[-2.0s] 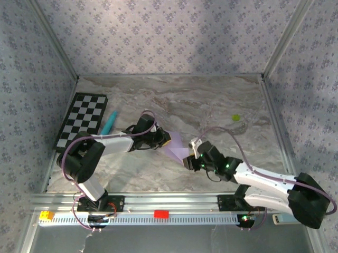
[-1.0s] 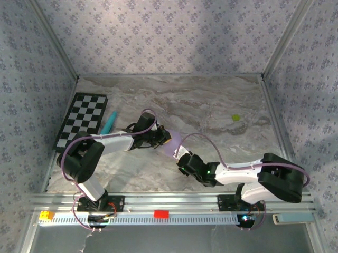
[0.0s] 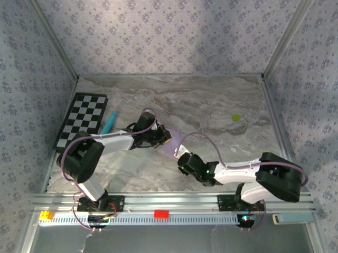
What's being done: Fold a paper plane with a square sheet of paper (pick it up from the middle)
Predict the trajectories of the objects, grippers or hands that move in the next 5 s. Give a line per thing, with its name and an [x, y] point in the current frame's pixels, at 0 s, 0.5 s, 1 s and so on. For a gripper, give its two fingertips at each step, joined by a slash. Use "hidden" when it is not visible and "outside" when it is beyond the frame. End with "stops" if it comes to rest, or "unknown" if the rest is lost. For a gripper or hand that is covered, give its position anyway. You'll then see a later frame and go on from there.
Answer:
robot's left gripper: [171, 138]/[172, 138] [171, 138]/[171, 138] [171, 138]/[171, 138] [171, 138]/[172, 138] [167, 139]/[172, 135] [164, 137]/[169, 133] [165, 137]/[167, 135] [167, 140]/[168, 140] [169, 143]/[169, 143] [168, 146]/[168, 146] [168, 146]/[168, 146]

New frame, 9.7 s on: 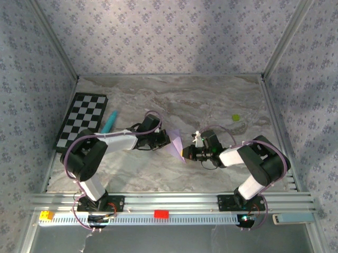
robot's left gripper: [169, 143]/[170, 143] [172, 140]/[172, 140] [175, 143]/[175, 142] [176, 141]/[176, 141] stops

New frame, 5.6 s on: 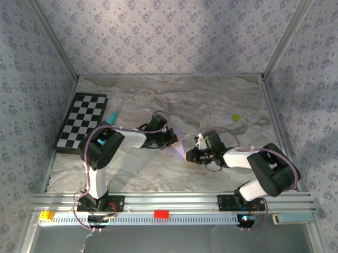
robot's right gripper: [185, 158]/[186, 159] [186, 160]/[186, 160] [187, 161]/[187, 161] [187, 162]/[188, 163] [186, 154]/[187, 154] [178, 153]/[178, 153] [179, 156]/[179, 156] [184, 161]/[184, 161] [188, 165]/[188, 165] [179, 148]/[180, 148] [179, 151]/[180, 151]

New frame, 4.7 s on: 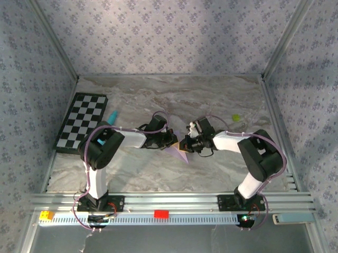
robot's left gripper: [177, 142]/[177, 142] [177, 142]/[177, 141] [178, 141]/[178, 141] [174, 142]/[174, 142] [164, 131]/[164, 131] [167, 127]/[167, 127] [173, 138]/[173, 138] stops
robot's right gripper: [179, 149]/[179, 149] [180, 151]/[180, 151] [179, 151]/[180, 151] [180, 151]/[180, 151] [180, 151]/[180, 151] [180, 151]/[180, 151] [181, 152]/[181, 152] [174, 146]/[174, 146] [175, 149]/[175, 150] [179, 155]/[179, 155] [183, 159]/[183, 159]

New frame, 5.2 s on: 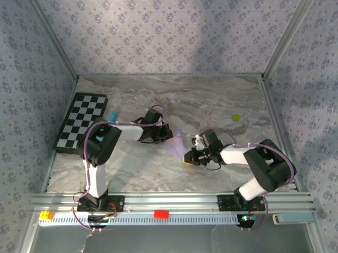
purple folded paper: [175, 145] [175, 145] [175, 145] [175, 145] [175, 145] [175, 145] [175, 144] [185, 138] [201, 135] [200, 124] [198, 113]
robot's left gripper: [172, 137]/[172, 137] [172, 137]/[172, 137] [172, 137]/[172, 137] [172, 137]/[172, 137] [172, 137]/[172, 137] [172, 137]/[172, 137] [170, 134]/[175, 131] [161, 126]/[168, 124] [154, 131]/[160, 128] [145, 129]/[152, 126] [125, 133]/[134, 128]
robot's right gripper: [183, 161]/[184, 161] [188, 164]/[189, 165] [188, 160]/[192, 162] [186, 162]/[190, 164] [184, 159]/[188, 161] [185, 157]/[187, 158] [186, 157]/[186, 157] [193, 150]/[193, 150] [204, 149]/[204, 149] [206, 145]/[206, 145] [206, 132]/[206, 132]

